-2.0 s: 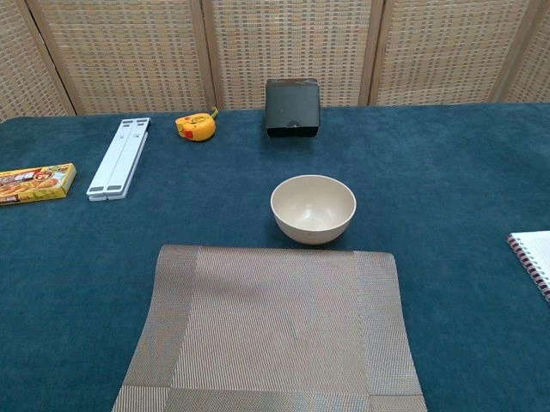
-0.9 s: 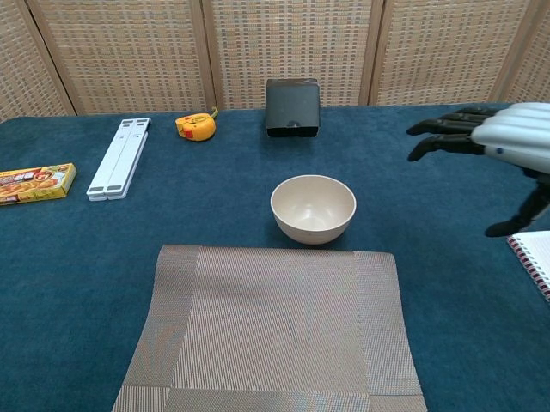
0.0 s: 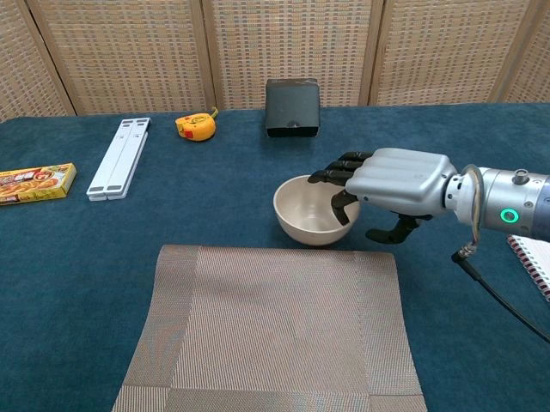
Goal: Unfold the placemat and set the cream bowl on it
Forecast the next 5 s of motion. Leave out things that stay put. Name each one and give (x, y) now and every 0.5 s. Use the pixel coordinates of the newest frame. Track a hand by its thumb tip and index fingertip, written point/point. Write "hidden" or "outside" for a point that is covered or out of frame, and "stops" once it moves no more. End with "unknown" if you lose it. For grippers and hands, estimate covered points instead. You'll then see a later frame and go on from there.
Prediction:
cream bowl: (316, 209) (317, 195) (419, 118) (507, 148) (516, 181) stops
left robot hand: outside outside outside outside outside outside (45, 354)/(130, 291) (71, 409)/(150, 374) (105, 410)/(175, 399) (125, 410)/(187, 404) (145, 405)/(191, 393)
right robot hand: (369, 234)/(345, 222) (353, 206)/(343, 194) (455, 132)/(448, 118) (539, 160)/(522, 135) (547, 191)/(493, 124) outside outside outside outside outside outside

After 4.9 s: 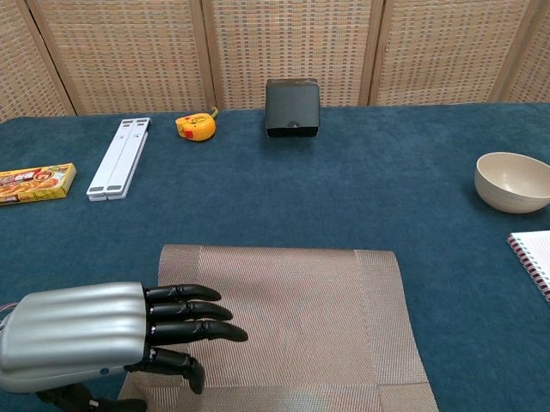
brown woven placemat: (278, 330) (278, 330) (279, 328) (275, 300) (264, 268) (261, 282) stops
left robot hand: (143, 406)/(198, 391) (155, 399)/(164, 401) (173, 372)/(182, 375) (227, 154)/(235, 146) (175, 122)/(182, 112) (144, 121)/(142, 52) (35, 126)/(34, 26) outside outside outside outside
right robot hand: outside outside outside outside outside outside (548, 283)/(486, 211) (505, 354)/(408, 290) (461, 396)/(353, 339) (430, 388)/(333, 332) (402, 370)/(320, 323)

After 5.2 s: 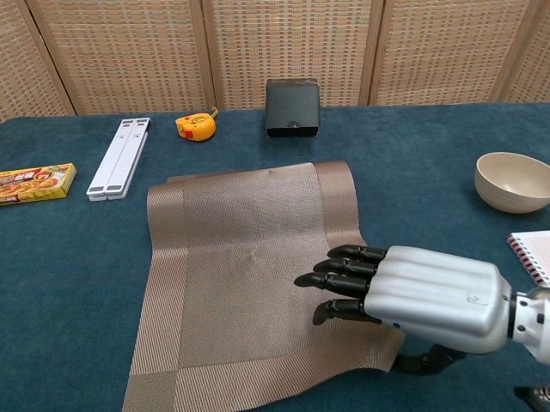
brown woven placemat: (259, 284) (276, 292) (362, 282) (413, 265) (414, 262) (414, 262) (414, 262) (414, 262) (416, 261) (418, 260) (420, 259)
left robot hand: outside outside outside outside (10, 187)/(50, 86) (90, 220)/(148, 132) (169, 261)/(240, 192) (193, 273)/(264, 215) (205, 270)/(275, 216) (216, 264)/(281, 215) (222, 260)/(277, 221)
right robot hand: (391, 364)/(316, 322) (393, 328)/(361, 321) (465, 259)/(451, 258) (533, 216)/(460, 179) outside outside outside outside outside outside outside

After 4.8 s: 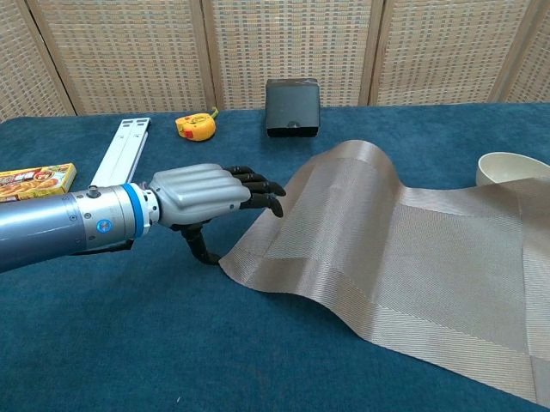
brown woven placemat: (419, 259) (420, 258) (422, 258) (422, 258) (420, 259) (379, 272) (336, 294) (304, 311) (283, 319) (262, 323) (256, 325)
left robot hand: (220, 261)/(280, 215) (226, 259)/(273, 228) (235, 261)/(259, 251) (239, 258)/(247, 256) (230, 249)/(237, 247) (180, 271)/(189, 269) (128, 331)/(139, 331) (85, 374)/(94, 374) (51, 392)/(62, 392) (16, 403)/(27, 404) (1, 404)/(76, 361)

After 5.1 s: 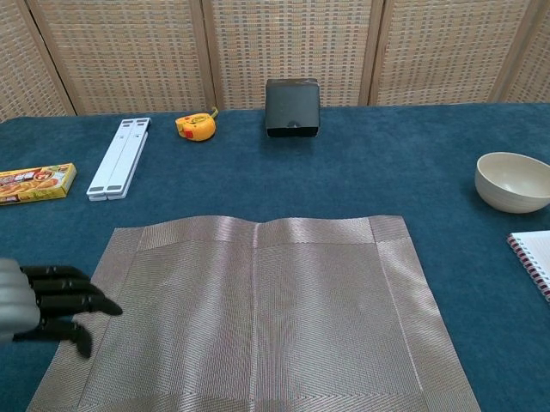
cream bowl: (517, 182) (517, 182) (517, 182) (517, 182) (516, 180) (512, 163) (457, 159) (352, 204) (268, 278) (254, 300) (260, 301)
left robot hand: (0, 403)/(86, 354) (0, 182)/(47, 86) outside outside outside outside outside outside outside outside outside
right robot hand: outside outside outside (548, 219)/(533, 166) (533, 216)/(526, 191) (519, 199)/(523, 178) (466, 201)/(473, 179) (377, 248)/(379, 228) (308, 316)/(305, 302) (296, 338)/(292, 326) (327, 335)/(210, 287)

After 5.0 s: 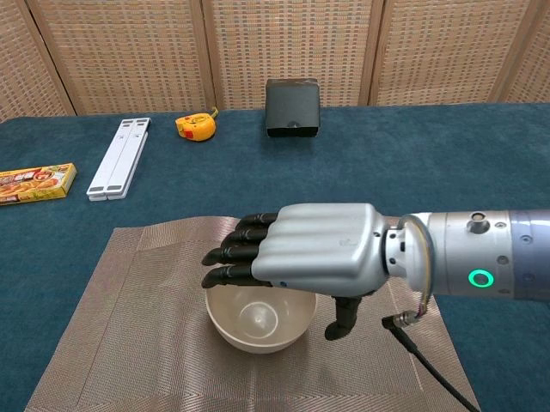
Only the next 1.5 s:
right robot hand: (329, 335)/(205, 284) (442, 258)/(326, 186) (535, 184)/(437, 88) outside

